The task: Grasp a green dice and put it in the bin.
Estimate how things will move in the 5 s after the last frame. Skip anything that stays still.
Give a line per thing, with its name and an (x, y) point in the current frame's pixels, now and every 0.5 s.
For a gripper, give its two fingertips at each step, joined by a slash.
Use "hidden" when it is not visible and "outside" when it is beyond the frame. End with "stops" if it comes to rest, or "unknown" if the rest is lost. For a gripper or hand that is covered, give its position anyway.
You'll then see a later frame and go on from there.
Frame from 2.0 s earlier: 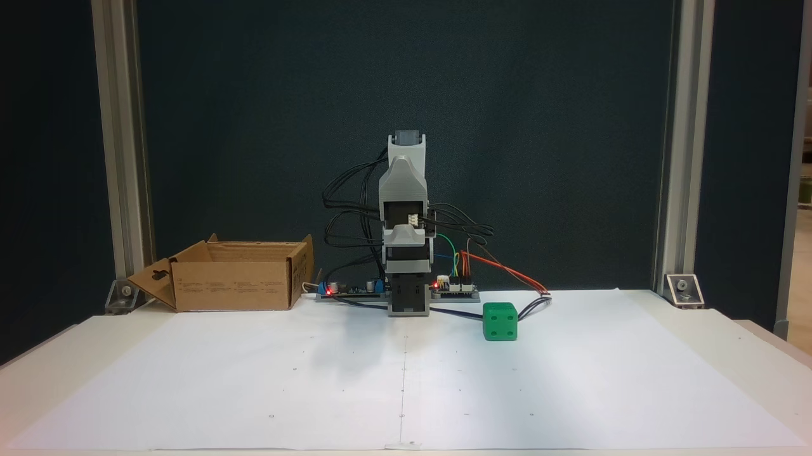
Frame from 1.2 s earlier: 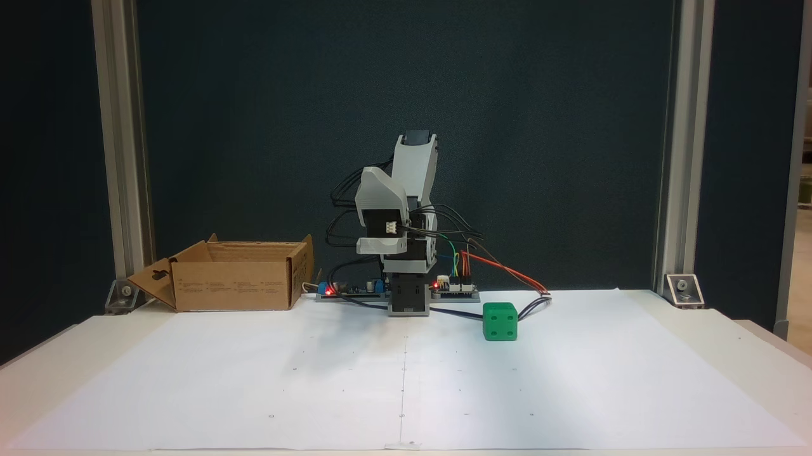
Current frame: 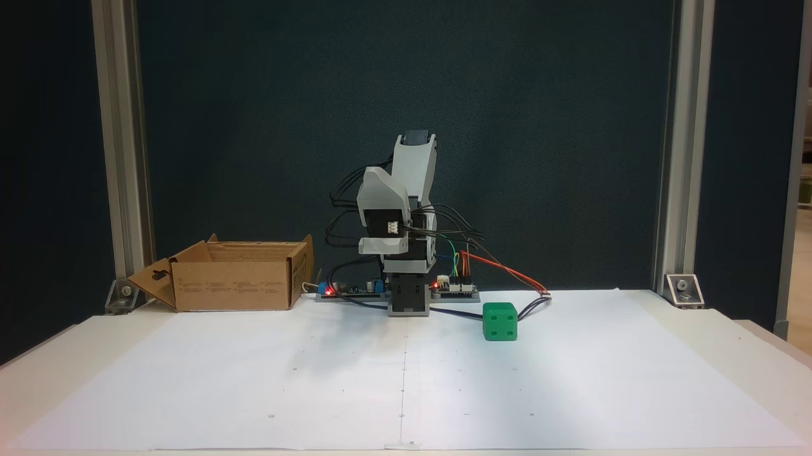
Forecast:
grey robot gripper: (374, 170)/(373, 243) (376, 170)/(376, 243) (399, 212)/(398, 253) (422, 254)/(421, 263) (450, 253)/(447, 250) (456, 252)/(453, 249) (473, 240)/(469, 239) (485, 243)/(478, 246) (504, 255)/(494, 255) (495, 276)/(489, 269) (492, 285)/(488, 277)

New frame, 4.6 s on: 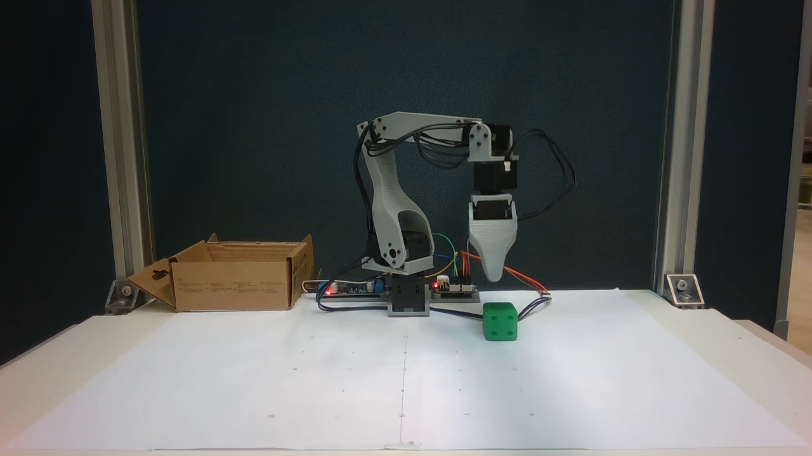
green dice: (500, 320) (500, 320) (500, 320) (500, 320) (500, 320) (500, 320) (500, 320) (498, 322) (496, 306) (480, 229) (388, 203)
grey robot gripper: (494, 280)/(488, 272) (492, 286)/(488, 279) (492, 296)/(489, 288) (495, 310)/(494, 301) (497, 319)/(496, 309) (499, 328)/(498, 316) (501, 337)/(500, 323) (496, 340)/(498, 324) (491, 325)/(498, 310) (471, 247)/(488, 241) (366, 216)/(404, 214)

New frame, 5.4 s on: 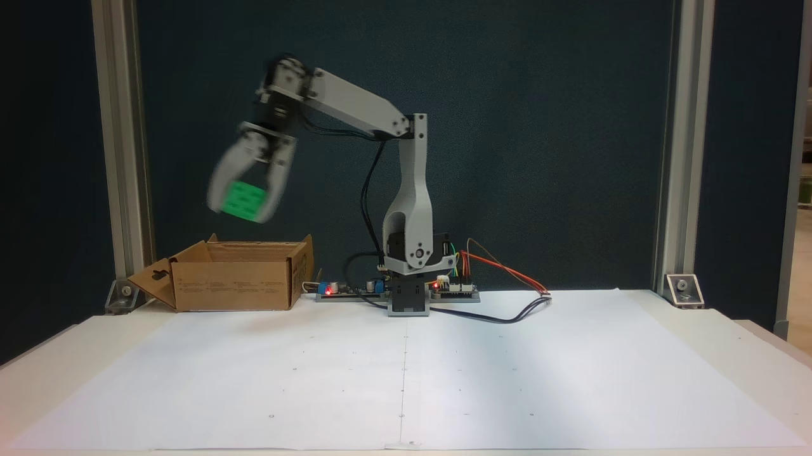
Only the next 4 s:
grey robot gripper: (213, 209)/(263, 220) (217, 223)/(255, 229) (262, 189)/(295, 217) (307, 154)/(336, 204) (349, 139)/(371, 206) (378, 198)/(389, 270) (393, 218)/(397, 289) (397, 197)/(399, 267) (400, 167)/(401, 239)

